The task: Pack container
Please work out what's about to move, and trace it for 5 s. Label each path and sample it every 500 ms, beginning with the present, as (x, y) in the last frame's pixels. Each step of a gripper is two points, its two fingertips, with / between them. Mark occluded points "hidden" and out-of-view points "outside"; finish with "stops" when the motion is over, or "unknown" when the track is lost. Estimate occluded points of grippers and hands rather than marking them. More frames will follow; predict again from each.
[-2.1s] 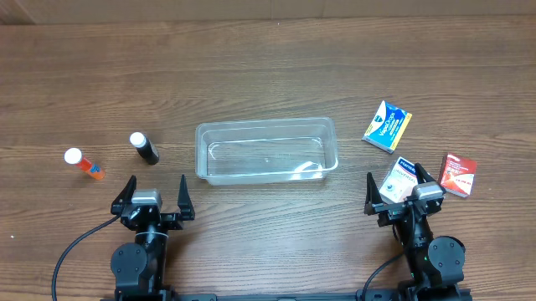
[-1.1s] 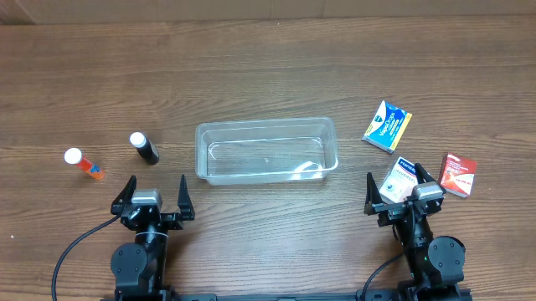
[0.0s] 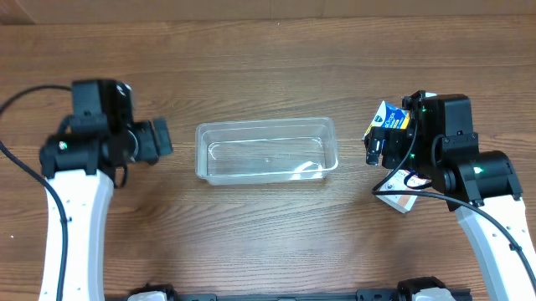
dark bottle with white cap: hidden (145, 148) (164, 136) (197, 133) (209, 148) (207, 148) (206, 147) (206, 146) (206, 146) (206, 146) hidden
orange tube with white cap: hidden (85, 164) hidden (85, 164) (85, 164) (85, 164) (85, 164) (84, 164) (128, 149) (179, 133) hidden
robot's left gripper: (117, 150)/(166, 138) (122, 147)/(155, 137) (136, 153)/(146, 150) (199, 136)/(210, 135) (204, 144)/(218, 142) (118, 120)/(173, 107) (61, 174)/(101, 145) (76, 172)/(89, 162) (109, 151)/(119, 145) (195, 163)/(205, 160) (201, 175)/(212, 172)

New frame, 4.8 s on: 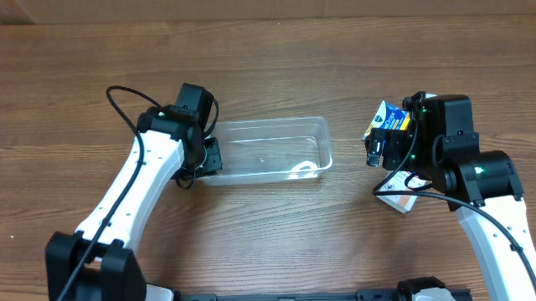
blue and yellow VapoDrops box: (387, 126) (387, 126) (387, 126) (387, 126) (387, 127) (378, 130) (327, 140) (303, 148) (298, 152) stops
robot's left gripper: (200, 174)/(209, 172) (194, 168)/(221, 162) (141, 139)/(193, 127) (107, 141)/(160, 121) stops
robot's right gripper: (366, 144)/(412, 145) (366, 144)/(412, 146) (382, 121)/(433, 130) (378, 99)/(419, 110) (373, 121)/(410, 131) (375, 126)/(403, 134) (324, 108)/(359, 105) (286, 153)/(317, 147) (279, 149)/(317, 141) (410, 107)/(453, 134) (397, 170)/(432, 196)

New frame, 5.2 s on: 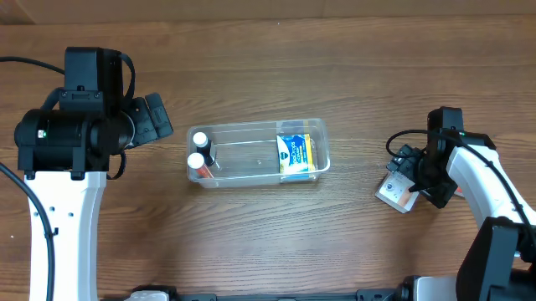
white Hansaplast box: (402, 185) (405, 190) (389, 150) (266, 149) (262, 155) stops
red and white box: (457, 175) hidden (457, 175) (457, 175) (457, 175) (457, 175) (457, 175) (429, 152) (393, 123) (351, 121) (303, 155)
robot's right gripper: (394, 173)/(430, 197) (392, 180)/(422, 200) (376, 142)/(405, 154) (257, 149)/(286, 146) (251, 156)/(279, 154) (275, 132)/(316, 132) (466, 152)/(510, 177) (440, 167)/(480, 187) (444, 154)/(472, 168) (297, 130)/(323, 124) (283, 152)/(320, 150)

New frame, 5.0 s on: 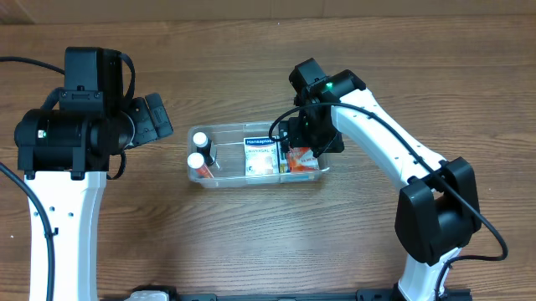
robot's left gripper: (106, 139)/(160, 120) (106, 133)/(160, 115) (109, 137)/(168, 133) (117, 200)/(172, 194) (117, 202)/(173, 195) (117, 202)/(173, 196) (117, 202)/(173, 196) (136, 179)/(185, 176) (146, 179)/(192, 179) stops
robot's right gripper: (284, 152)/(319, 150) (339, 57)/(387, 63) (422, 65)/(480, 80) (397, 171)/(444, 185) (398, 179)/(448, 186) (365, 176)/(409, 168) stops

